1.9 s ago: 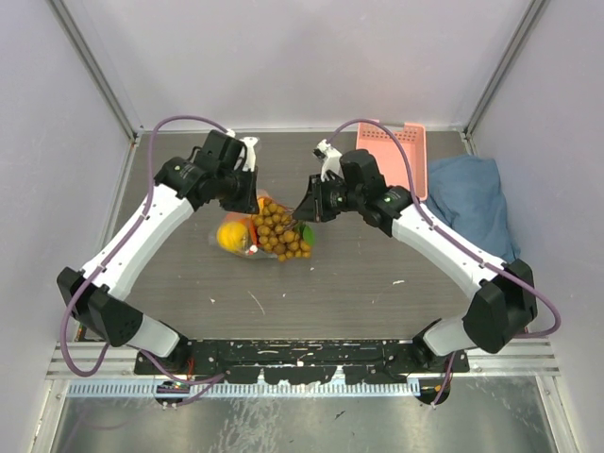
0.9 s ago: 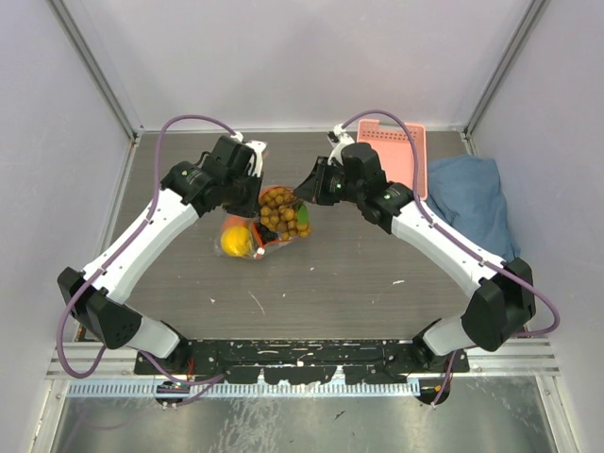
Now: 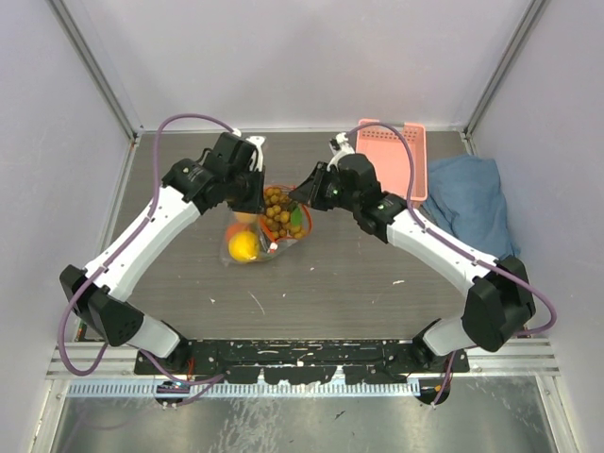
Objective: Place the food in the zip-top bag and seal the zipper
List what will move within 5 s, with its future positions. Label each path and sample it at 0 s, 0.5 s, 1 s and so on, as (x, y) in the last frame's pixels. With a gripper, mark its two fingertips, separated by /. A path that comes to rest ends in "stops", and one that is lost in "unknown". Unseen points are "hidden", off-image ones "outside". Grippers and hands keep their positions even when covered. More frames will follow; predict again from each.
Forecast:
clear zip-top bag with orange zipper: (264, 225) (283, 215) (288, 214) (291, 217) (283, 223) (278, 232) (282, 231) (287, 229) (291, 228) (295, 226) (299, 225)
bunch of brown longans: (282, 213) (306, 197) (307, 200) (304, 212) (294, 221) (289, 229) (290, 226) (291, 224) (293, 221) (294, 219) (295, 216)
yellow lemon: (243, 245) (277, 243) (288, 241) (293, 246) (279, 249) (272, 256) (279, 256) (287, 255) (294, 255) (301, 255) (308, 255)
orange fruit: (238, 235) (264, 233) (271, 235) (273, 241) (261, 245) (252, 250) hidden hidden hidden hidden hidden
yellow-pink peach: (245, 212) (261, 208) (265, 209) (265, 215) (258, 216) (257, 220) hidden hidden hidden hidden hidden
robot's left gripper: (264, 210)/(266, 210) (292, 207)/(293, 207) (302, 205)/(303, 205) (309, 210)/(310, 210) (297, 206)/(297, 206) (293, 208)/(293, 208) (289, 211)/(290, 211) (288, 212)/(289, 212) (285, 214)/(286, 214) (277, 216)/(278, 216) (268, 222)/(270, 222)
robot's right gripper: (291, 195)/(293, 196) (308, 177)/(310, 178) (315, 170)/(317, 170) (312, 193)/(314, 193) (302, 210)/(304, 210) (297, 208)/(310, 205) (316, 206)/(333, 202) (323, 225)/(339, 224) (322, 223)/(323, 223) (327, 211)/(327, 211) (321, 199)/(322, 199)

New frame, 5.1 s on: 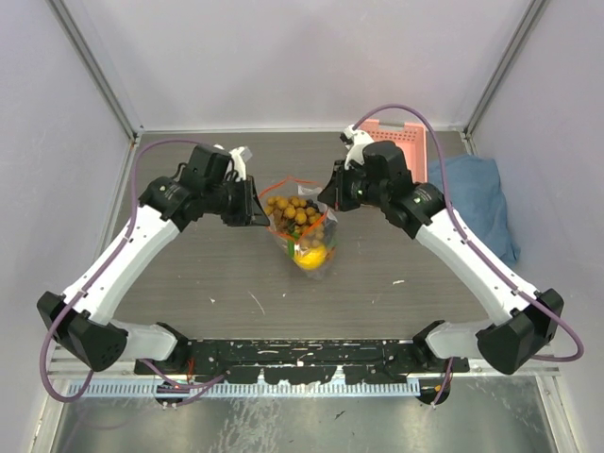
clear zip-top bag with orange zipper: (300, 225) (297, 226) (293, 227) (290, 228) (287, 229) (284, 229) (280, 230) (277, 231) (274, 232) (270, 233) (267, 234)
bunch of brown longans: (295, 216) (293, 217) (291, 218) (289, 220) (287, 221) (285, 222) (283, 223) (281, 224) (279, 225) stops
yellow lemon: (310, 255) (306, 255) (303, 256) (299, 257) (296, 258) (292, 258) (289, 259) (285, 260) (282, 260) (278, 261) (275, 262)
robot's left gripper: (264, 223)/(268, 222) (243, 214)/(262, 213) (259, 208)/(270, 208) (260, 206)/(261, 206) (260, 208)/(261, 208) (261, 209)/(262, 208) (260, 209)/(262, 209) (260, 212)/(261, 212) (259, 213)/(260, 213) stops
robot's right gripper: (320, 197)/(321, 197) (315, 201)/(315, 201) (309, 201)/(309, 201) (309, 197)/(313, 195) (288, 218)/(298, 208) (294, 222)/(299, 216) (298, 225)/(302, 220) (296, 212)/(296, 212) (290, 209)/(290, 208) (284, 193)/(284, 193) (280, 185)/(280, 185)

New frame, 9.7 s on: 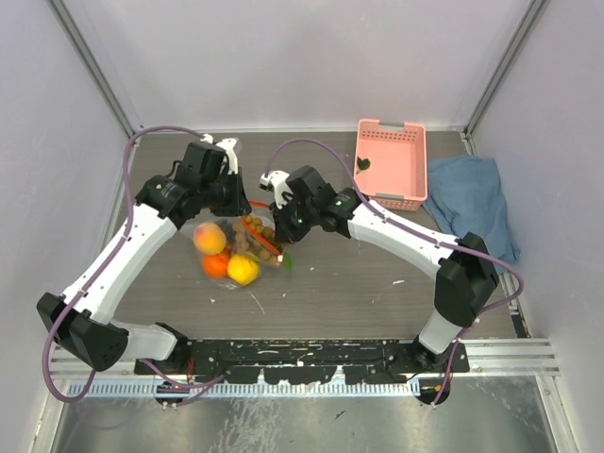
clear zip-top bag with orange zipper: (236, 243) (238, 244) (240, 245) (243, 246) (245, 247) (247, 248) (250, 249) (252, 250) (254, 250) (256, 251) (259, 252)
bunch of brown longans: (257, 239) (259, 240) (260, 241) (262, 241) (264, 242) (266, 243) (268, 244) (270, 245) (271, 246) stops
orange fruit: (216, 263) (217, 263) (219, 262) (220, 262) (221, 262) (222, 261) (223, 261) (225, 260) stops
robot's left gripper: (249, 209)/(251, 209) (246, 208)/(247, 208) (260, 212)/(261, 212) (271, 209)/(273, 209) (255, 201)/(272, 201) (246, 250)/(263, 247) (256, 233)/(274, 228) (261, 233)/(264, 233) (266, 246)/(267, 246) (277, 248)/(278, 247) (281, 240)/(283, 240)
robot's right gripper: (277, 238)/(278, 238) (281, 237)/(281, 237) (283, 235)/(283, 235) (281, 227)/(282, 227) (279, 231)/(279, 231) (278, 229)/(278, 229) (273, 235)/(273, 235) (275, 233)/(275, 233) (281, 216)/(282, 216) (282, 225)/(282, 225) (273, 252)/(274, 251)

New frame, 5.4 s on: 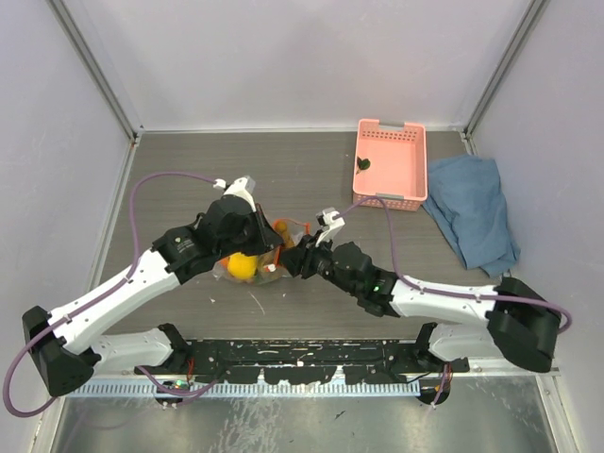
clear zip-top bag with orange zipper: (261, 253) (262, 252) (263, 251) (265, 250) (266, 249) (268, 248) (269, 247) (271, 246) (272, 244) stops
yellow lemon: (243, 264) (243, 263) (244, 262) (244, 260) (245, 259) (246, 258) (246, 256) (247, 255) stops
orange fruit: (229, 259) (232, 259) (234, 259) (236, 260) (238, 260) (240, 261) (243, 261) (245, 262) (247, 262) stops
robot's left gripper: (280, 238)/(281, 238) (278, 242)/(279, 242) (276, 241)/(277, 240) (267, 223)/(268, 223) (259, 238)/(273, 236) (264, 246)/(276, 244) (269, 244)/(270, 244) (262, 239)/(263, 239) stops
robot's right gripper: (277, 254)/(285, 250) (301, 236)/(318, 228) (307, 261)/(313, 259) (312, 233)/(312, 233) (319, 236)/(319, 236) (316, 233)/(316, 233) (314, 233)/(315, 233) (311, 220)/(322, 213) (291, 238)/(297, 221) (290, 234)/(293, 215) (279, 242)/(280, 223)

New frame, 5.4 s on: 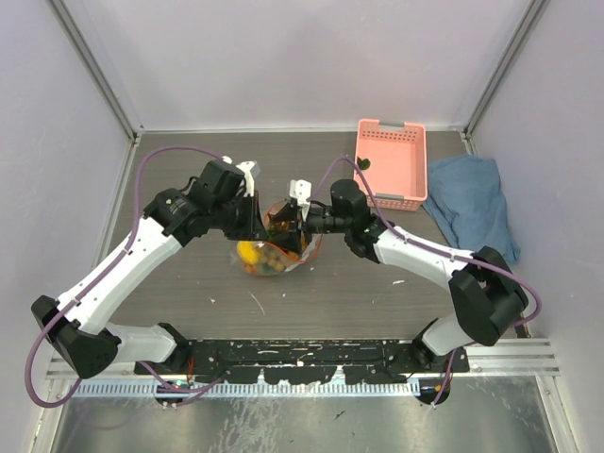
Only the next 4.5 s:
robot's left gripper: (265, 236)/(266, 236) (260, 233)/(261, 233) (254, 231)/(255, 231) (250, 229)/(251, 229) (247, 228)/(249, 228) (250, 226)/(251, 226) (229, 230)/(251, 231) (228, 238)/(251, 245) (238, 226)/(254, 241) (253, 234)/(254, 235)
robot's right gripper: (268, 243)/(271, 221) (267, 221)/(267, 221) (255, 235)/(255, 234) (256, 247)/(258, 232) (262, 233)/(265, 224) (253, 228)/(255, 225) (251, 225)/(252, 222) stops

